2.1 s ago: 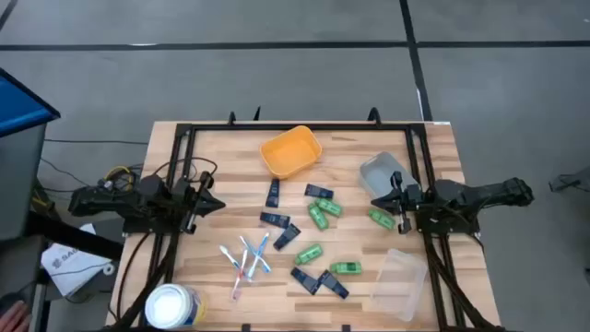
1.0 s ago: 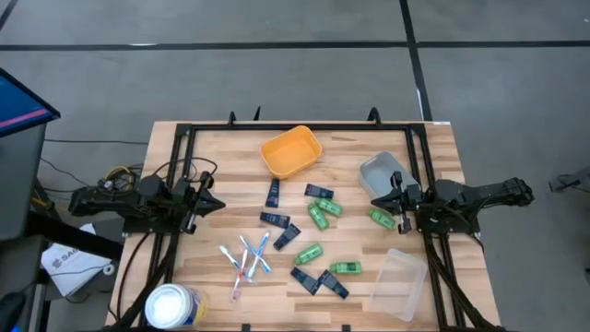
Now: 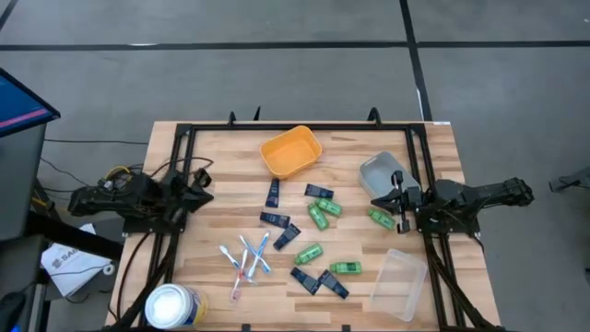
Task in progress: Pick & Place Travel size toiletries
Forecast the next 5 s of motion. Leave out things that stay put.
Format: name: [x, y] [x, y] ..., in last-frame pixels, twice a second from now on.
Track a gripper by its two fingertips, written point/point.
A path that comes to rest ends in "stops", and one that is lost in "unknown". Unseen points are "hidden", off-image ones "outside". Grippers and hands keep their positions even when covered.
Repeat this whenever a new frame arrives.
blue and white toothbrush: [258, 255] [258, 255] [258, 255] [258, 255] [258, 255] [258, 255] [258, 255] [258, 255] [258, 255] [256, 255] [266, 213]
robot's left gripper: [213, 196]/[213, 196] [187, 155]/[187, 155] [276, 181]/[277, 185] [274, 192]/[280, 197] [263, 184]/[267, 188] [254, 218]/[255, 227] [263, 222]/[264, 238] [260, 232]/[267, 244] [259, 235]/[267, 246] [258, 237]/[263, 243] [270, 220]/[270, 220]

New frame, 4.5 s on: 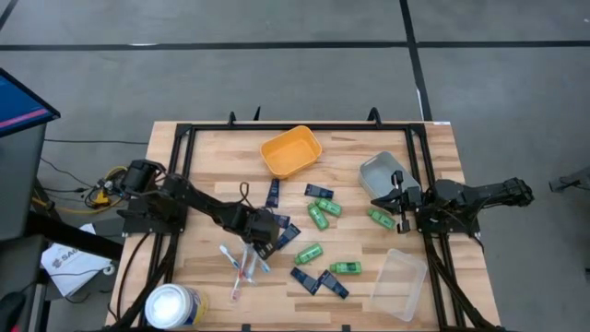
blue and white toothbrush: [256, 255] [266, 213] [275, 170] [284, 138] [289, 147] [290, 152] [291, 157] stops
pink toothbrush: [240, 274] [231, 267] [222, 261] [215, 255] stops
dark blue and white toothbrush: [237, 264] [231, 260] [224, 256] [219, 253] stops
robot's left gripper: [258, 237]/[263, 243] [270, 220]/[270, 220] [276, 148]/[276, 148] [292, 129]/[292, 129] [297, 141]/[297, 142] [298, 143]/[300, 147] [276, 146]/[284, 161] [260, 210]/[259, 229] [264, 238]/[256, 256] [260, 242]/[253, 259] [258, 244]/[251, 260]

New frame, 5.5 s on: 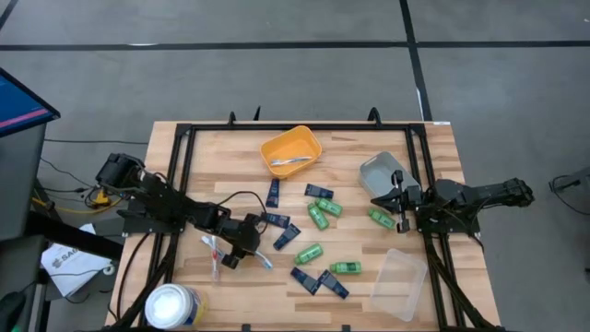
light blue toothbrush: [254, 252] [260, 250] [273, 200] [289, 137] [289, 151] stops
robot's left gripper: [257, 247]/[253, 255] [259, 251]/[259, 252] [277, 192]/[277, 193] [287, 142]/[287, 142] [288, 153]/[289, 155] [290, 148]/[293, 154] [252, 171]/[260, 182] [224, 231]/[234, 238] [210, 256]/[221, 264] stops

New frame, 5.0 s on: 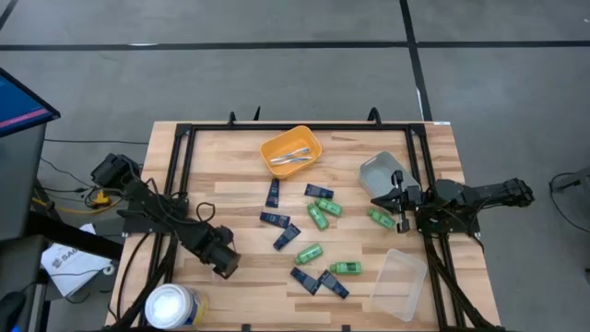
pink toothbrush: [215, 255] [215, 255] [219, 246] [239, 204] [258, 162] [276, 134] [284, 144] [285, 146] [289, 150] stops
robot's left gripper: [209, 258]/[220, 267] [209, 261]/[216, 266] [214, 266]/[215, 266] [230, 253]/[231, 253] [269, 167]/[270, 167] [279, 134]/[280, 134] [284, 147]/[284, 148] [280, 142]/[281, 145] [274, 141]/[279, 152] [256, 220]/[251, 235] [230, 246]/[226, 261]

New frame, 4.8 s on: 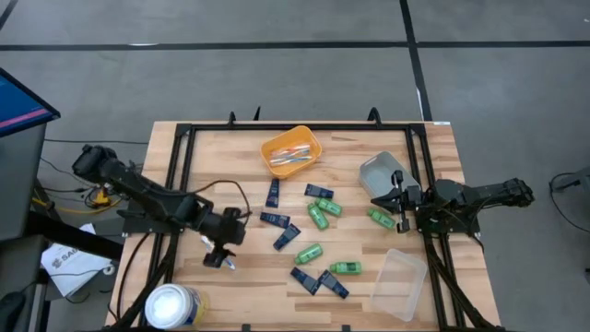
dark blue and white toothbrush: [219, 253] [219, 253] [219, 252] [219, 251] [226, 244] [261, 208] [281, 174] [298, 147] [297, 156] [295, 162] [295, 162]
robot's left gripper: [240, 240]/[235, 255] [222, 252]/[218, 266] [218, 247]/[215, 260] [214, 245]/[213, 254] [218, 249]/[218, 251] [258, 209]/[259, 211] [277, 145]/[278, 147] [294, 148]/[295, 150] [292, 150]/[294, 154] [287, 138]/[294, 148] [247, 101]/[253, 108]
robot's right gripper: [371, 201]/[371, 201] [371, 201]/[371, 201] [371, 201]/[371, 201] [371, 201]/[371, 201] [371, 201]/[371, 201] [371, 201]/[371, 201] [371, 201]/[371, 201] [371, 201]/[371, 201] [371, 201]/[371, 201] [371, 201]/[371, 201] [393, 175]/[393, 175]

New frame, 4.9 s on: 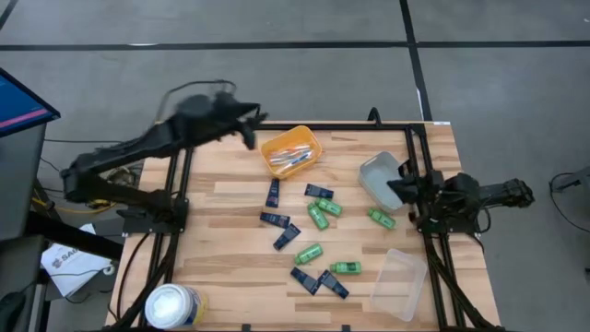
dark navy tube: [319, 192] [319, 192] [319, 192] [319, 192] [319, 192] [319, 192] [316, 189] [315, 182] [329, 190] [360, 222] [391, 260]
robot's left gripper: [259, 105]/[266, 113] [219, 115]/[220, 115] [224, 141]/[224, 141] [221, 153]/[221, 153] [218, 159]/[218, 159] [221, 162]/[221, 162] [221, 162]/[221, 162] [221, 162]/[221, 162] [221, 162]/[221, 162] [221, 162]/[221, 162] [223, 167]/[223, 167]
robot's right gripper: [388, 182]/[388, 182] [383, 160]/[383, 160] [358, 174]/[362, 167] [343, 195]/[348, 184] [326, 195]/[330, 183] [325, 197]/[328, 186] [324, 192]/[325, 186] [324, 189]/[325, 183] [336, 193]/[338, 186] [376, 239]/[381, 232] [403, 279]/[410, 274]

